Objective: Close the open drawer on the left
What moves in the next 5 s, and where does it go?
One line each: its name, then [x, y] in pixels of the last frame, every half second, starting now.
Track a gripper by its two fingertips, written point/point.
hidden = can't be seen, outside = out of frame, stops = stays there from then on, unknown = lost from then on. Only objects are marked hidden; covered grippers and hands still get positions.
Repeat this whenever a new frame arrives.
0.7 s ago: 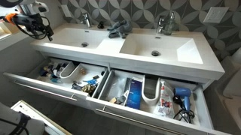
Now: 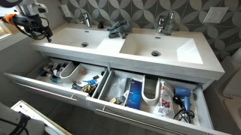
white vanity drawer with metal handle: [61, 80] [61, 80] [61, 80] [61, 80] [61, 80] [61, 80] [61, 80] [62, 79] [64, 76] [66, 74] [68, 72]
gripper: [50, 42]/[38, 39] [37, 51]/[23, 50] [28, 67]/[19, 64] [25, 69]/[23, 68] [26, 72]/[26, 72] [28, 78]/[28, 78] [34, 87]/[33, 87] [38, 87]/[38, 87] [46, 82]/[45, 82] [53, 76]/[53, 76] [57, 74]/[57, 74]

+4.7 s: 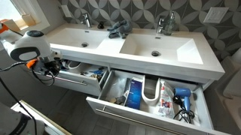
white vanity drawer with metal handle: [67, 73] [69, 71] [70, 70] [71, 69] [71, 68] [73, 66] [74, 64] stops
gripper: [55, 75]/[55, 75] [59, 72]/[58, 72] [60, 71]/[60, 71] [60, 72]/[60, 72] [63, 74]/[63, 74] [67, 69]/[67, 69] [70, 65]/[70, 65] [71, 66]/[71, 66] [69, 71]/[66, 70] [75, 59]/[65, 57] [77, 47]/[67, 45]

